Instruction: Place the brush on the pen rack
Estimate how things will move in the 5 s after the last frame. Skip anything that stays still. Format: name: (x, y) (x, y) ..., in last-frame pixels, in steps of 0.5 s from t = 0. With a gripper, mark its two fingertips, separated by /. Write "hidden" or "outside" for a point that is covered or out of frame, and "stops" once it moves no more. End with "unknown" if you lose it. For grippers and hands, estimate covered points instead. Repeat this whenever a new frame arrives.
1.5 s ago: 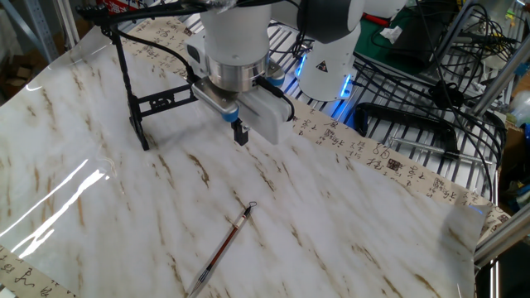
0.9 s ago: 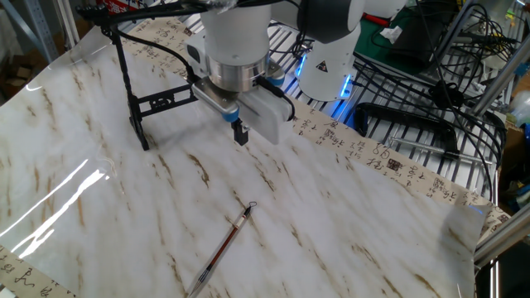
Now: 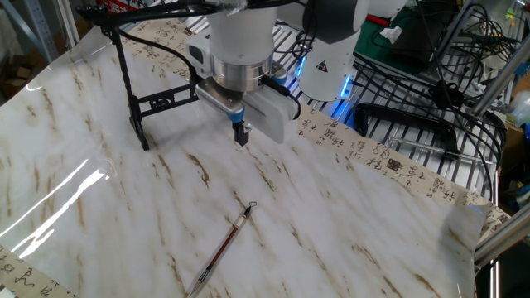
gripper: (242, 141)/(242, 141) (242, 142)/(242, 142) (241, 142)/(241, 142) (241, 143)/(241, 143) (241, 145)/(241, 145) (243, 167)/(243, 167) (242, 187)/(242, 187) (240, 200)/(240, 200) stops

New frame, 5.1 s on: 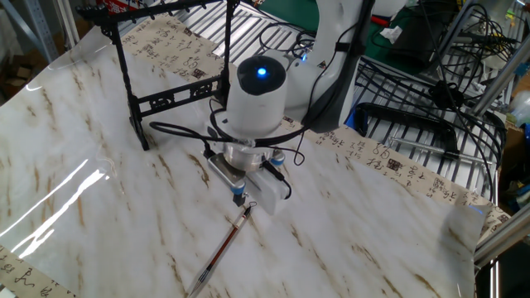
gripper: (239, 202)/(239, 202) (240, 201)/(240, 201) (238, 205)/(238, 205) (233, 224)/(233, 224) (224, 238)/(224, 238) (221, 242)/(221, 242) (220, 244)/(220, 244) stops

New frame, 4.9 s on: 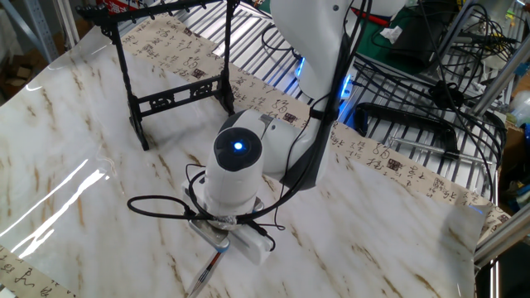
gripper: (221, 247)/(221, 247) (222, 247)/(222, 247) (222, 247)/(222, 247) (222, 248)/(222, 248) (221, 248)/(221, 248) (221, 248)/(221, 248) (221, 248)/(221, 248) (208, 236)/(237, 260) stops

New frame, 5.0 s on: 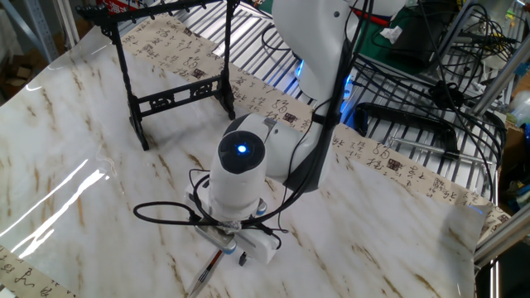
calligraphy brush with red-brown handle: (220, 251) (221, 251) (222, 252) (224, 252) (224, 252) (224, 252) (227, 247) (228, 243) (230, 233) (229, 219) (226, 208)
gripper: (211, 239)/(241, 261) (211, 239)/(241, 261) (211, 239)/(241, 261) (211, 239)/(241, 261) (211, 239)/(241, 261) (225, 250)/(226, 250) (230, 245)/(231, 245) (232, 239)/(233, 240) (235, 226)/(236, 227) (236, 208)/(236, 209) (231, 196)/(232, 197)

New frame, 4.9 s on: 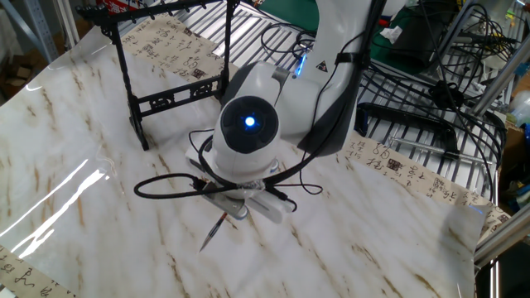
calligraphy brush with red-brown handle: (228, 210) (218, 201) (208, 193) (204, 192) (197, 191) (192, 190) (190, 190) (189, 188) (187, 188) (189, 185) (197, 172)
gripper: (233, 199)/(234, 199) (224, 190)/(225, 191) (214, 181)/(215, 181) (210, 180)/(211, 180) (205, 178)/(206, 179) (201, 176)/(202, 177) (197, 175)/(198, 175) (198, 175)/(198, 176) (197, 175)/(198, 175) (197, 175)/(198, 175) (202, 164)/(203, 165)

